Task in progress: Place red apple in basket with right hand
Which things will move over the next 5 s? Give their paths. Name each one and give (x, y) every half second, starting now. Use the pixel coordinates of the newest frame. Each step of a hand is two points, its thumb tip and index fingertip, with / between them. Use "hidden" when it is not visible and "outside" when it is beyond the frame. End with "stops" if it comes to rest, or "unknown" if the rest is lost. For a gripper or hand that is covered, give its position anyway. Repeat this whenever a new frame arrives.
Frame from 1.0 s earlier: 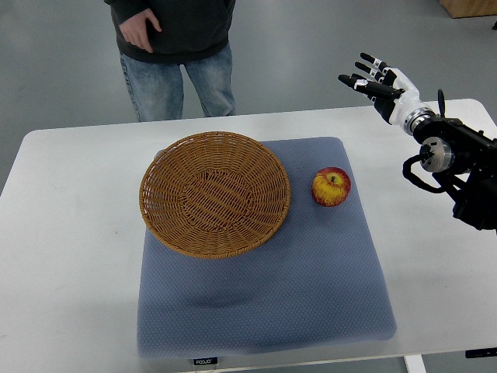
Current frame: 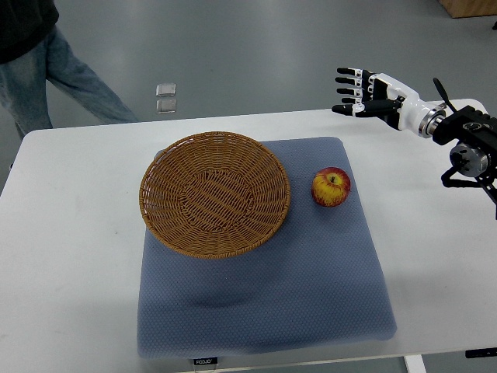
red apple: (331, 186) (331, 186) (331, 186) (331, 186) (331, 186) (322, 174) (280, 137) (227, 170) (211, 193) (211, 197) (207, 203)
white and black robot hand: (333, 109)/(338, 70) (339, 159)/(322, 113) (341, 189)/(313, 144) (341, 203)/(311, 160) (334, 206)/(305, 167) (323, 193)/(302, 163) (283, 158)/(259, 125) (232, 190)/(202, 160) (217, 213)/(186, 185) (221, 202)/(189, 168) (225, 155)/(196, 101)

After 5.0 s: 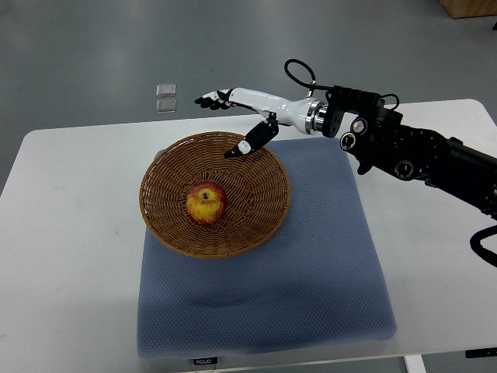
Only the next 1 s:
white and black robot hand: (225, 155)/(196, 101) (300, 79)/(320, 38) (335, 75)/(362, 54)

